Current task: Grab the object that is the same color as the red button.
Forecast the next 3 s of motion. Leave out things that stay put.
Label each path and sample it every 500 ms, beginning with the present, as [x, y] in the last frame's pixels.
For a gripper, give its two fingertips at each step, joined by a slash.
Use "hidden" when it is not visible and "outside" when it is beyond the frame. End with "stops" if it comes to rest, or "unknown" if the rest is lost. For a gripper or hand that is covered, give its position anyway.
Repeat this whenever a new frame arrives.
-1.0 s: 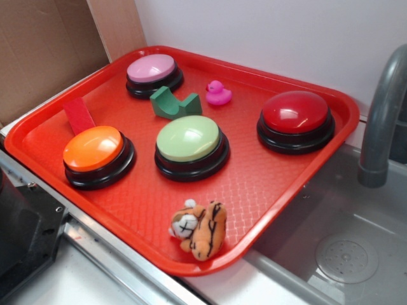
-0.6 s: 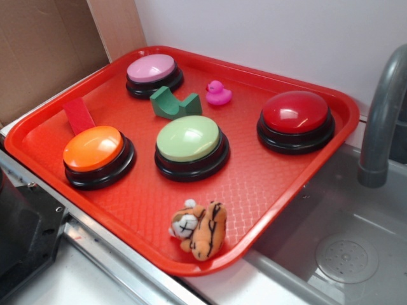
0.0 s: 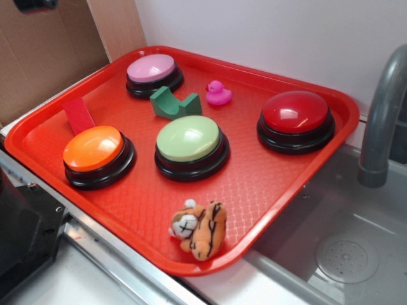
red wooden block: [79, 116] [79, 116] [79, 116] [79, 116] [80, 116] [79, 117] [77, 103]
robot's right gripper: outside/[41, 15] outside/[55, 65] [25, 90]/[74, 82] [43, 108]/[87, 98] [61, 121]/[102, 110] [65, 124]/[97, 118] [71, 105]/[101, 107]

